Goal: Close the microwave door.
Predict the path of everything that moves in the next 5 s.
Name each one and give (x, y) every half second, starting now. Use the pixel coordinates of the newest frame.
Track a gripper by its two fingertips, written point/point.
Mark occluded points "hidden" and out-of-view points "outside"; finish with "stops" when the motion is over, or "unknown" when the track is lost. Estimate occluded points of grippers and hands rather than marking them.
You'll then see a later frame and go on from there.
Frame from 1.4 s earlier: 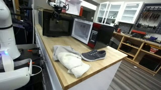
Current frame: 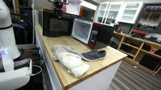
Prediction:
red and black microwave door: (58, 25) (58, 25) (58, 25) (58, 25) (58, 25) (60, 26) (63, 28) (71, 29) (77, 31) (78, 31) (79, 31)
gripper: (59, 20)/(55, 18) (62, 10)/(57, 9) (61, 9)/(57, 9) (55, 13)/(52, 12) (52, 17)/(52, 17) (54, 19)/(54, 19) (61, 19)/(61, 19) (68, 21)/(68, 21) (74, 20)/(74, 20) (78, 21)/(78, 21) (80, 22)/(80, 22)

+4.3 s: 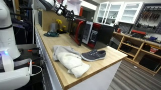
red and black microwave door: (77, 31) (78, 31) (79, 31) stops
gripper: (76, 21)/(76, 21) (79, 22)/(79, 22) (83, 22)/(83, 22) (86, 22)/(86, 22) (86, 22)/(86, 22) (87, 22)/(87, 22) (88, 23)/(88, 23) (87, 23)/(87, 23) (78, 25)/(77, 25) (70, 27)/(67, 28) (66, 17)/(62, 17)

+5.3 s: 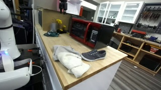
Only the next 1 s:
gripper: (65, 15)/(61, 14) (67, 12)/(64, 12) (68, 10)/(66, 10)

